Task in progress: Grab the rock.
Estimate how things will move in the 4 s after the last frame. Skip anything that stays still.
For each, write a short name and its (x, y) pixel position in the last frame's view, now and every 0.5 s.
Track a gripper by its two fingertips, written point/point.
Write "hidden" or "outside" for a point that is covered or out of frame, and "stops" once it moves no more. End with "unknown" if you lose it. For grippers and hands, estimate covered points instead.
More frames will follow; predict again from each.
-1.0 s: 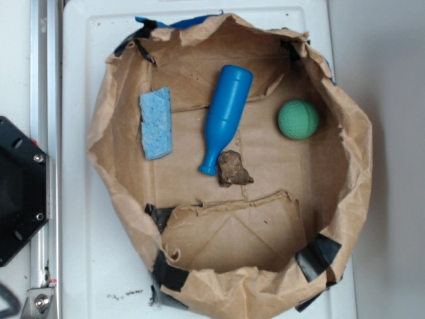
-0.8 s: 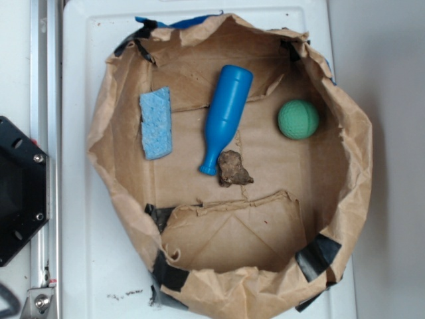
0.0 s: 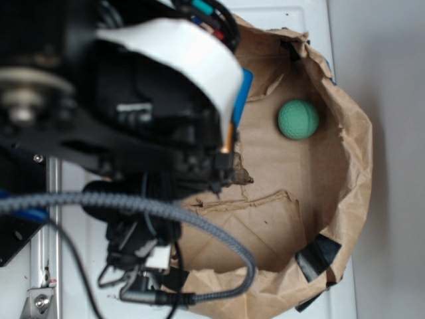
robot's right gripper: (175, 143)/(163, 238) (179, 144)/(166, 238) (243, 132)/(224, 206) (236, 150)/(211, 209) (243, 167)/(215, 223) (247, 169)/(219, 223) (253, 163)/(231, 206) (249, 166)/(231, 202) (237, 156)/(224, 203)

